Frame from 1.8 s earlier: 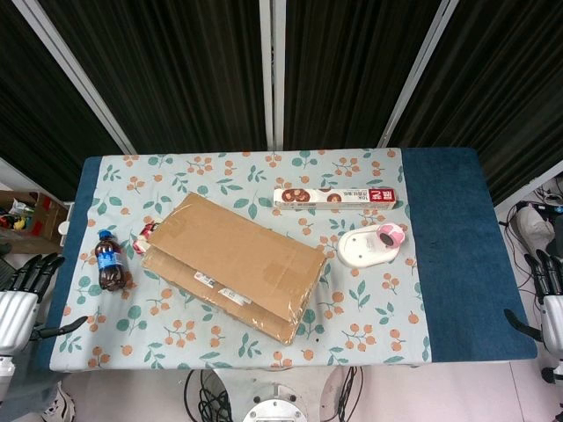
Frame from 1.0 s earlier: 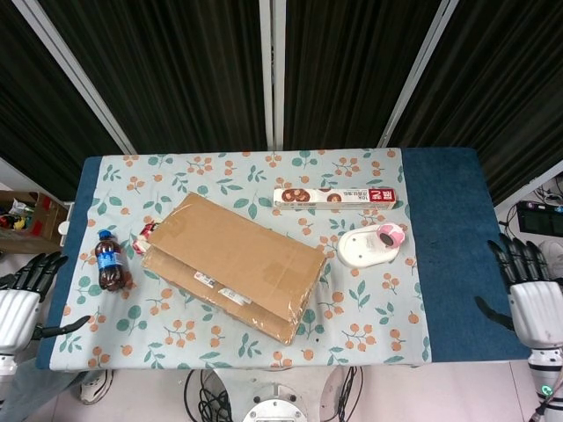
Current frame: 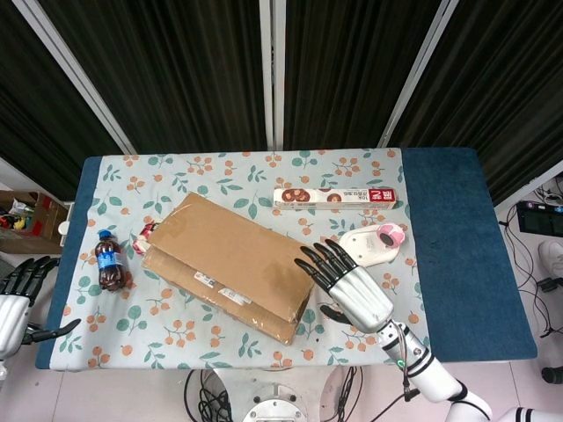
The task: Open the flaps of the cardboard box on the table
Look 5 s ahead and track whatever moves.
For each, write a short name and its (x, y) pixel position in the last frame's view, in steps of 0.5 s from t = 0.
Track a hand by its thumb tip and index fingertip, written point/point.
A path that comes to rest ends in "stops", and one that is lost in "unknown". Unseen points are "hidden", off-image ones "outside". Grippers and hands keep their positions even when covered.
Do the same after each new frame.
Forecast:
brown cardboard box: (233, 267) (233, 267) (233, 267) (236, 257) (234, 263) (233, 267) (233, 267) (233, 267) (232, 270) (231, 271) (228, 279)
left robot hand: (80, 320)/(60, 259) (77, 321)/(55, 261) (74, 322)/(49, 263) (75, 320)/(51, 261) (98, 296)/(82, 232) (171, 269)/(171, 212) (228, 265)/(238, 219) (243, 272)/(253, 231) (245, 275)/(254, 234) (227, 280)/(240, 229) (180, 300)/(193, 242)
right robot hand: (321, 307)/(295, 260) (304, 306)/(271, 258) (292, 299)/(252, 252) (325, 235)/(311, 186) (387, 204)/(391, 155) (455, 214)/(485, 160) (489, 244)/(536, 184) (494, 255)/(545, 194) (497, 254)/(551, 194) (498, 255)/(555, 195) (488, 259)/(540, 199)

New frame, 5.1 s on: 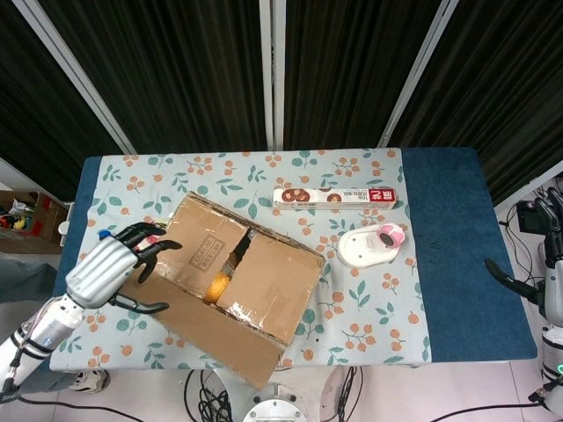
left robot hand: (169, 305)/(182, 246) (156, 297)/(157, 231) (184, 285)/(184, 216) (222, 272)/(230, 209) (233, 271)/(255, 208) (225, 268)/(256, 204) (207, 251)/(240, 187) (179, 222)/(199, 155) (147, 207)/(144, 140) (136, 233)/(113, 168) (83, 290)/(58, 229)
right robot hand: (486, 260)/(537, 200) (483, 260)/(532, 200) (493, 260)/(546, 201) (510, 258)/(561, 205) (517, 258)/(561, 209) (522, 259)/(561, 211) (523, 259)/(561, 211) (523, 259)/(561, 209) (503, 260)/(548, 204) (437, 249)/(440, 204) (309, 244)/(283, 224)

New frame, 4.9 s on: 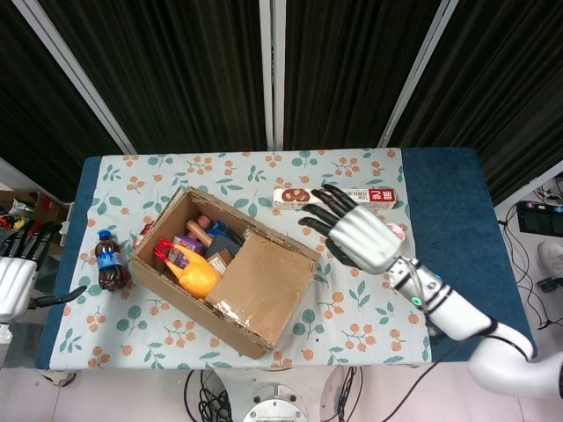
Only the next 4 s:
brown cardboard box: (226, 272) (226, 272) (226, 272) (230, 273) (233, 274) (235, 275) stops
left robot hand: (86, 287)/(61, 225) (72, 306)/(45, 244) (58, 310)/(33, 249) (57, 308)/(34, 248) (66, 304)/(44, 244) (83, 302)/(63, 241) (100, 303)/(83, 241) (108, 305)/(91, 242) (94, 306)/(70, 245)
right robot hand: (327, 242)/(299, 222) (237, 254)/(218, 236) (225, 262)/(212, 245) (232, 262)/(220, 245) (253, 260)/(239, 245) (290, 270)/(273, 256) (337, 290)/(312, 273) (393, 291)/(363, 260) (476, 293)/(470, 247)

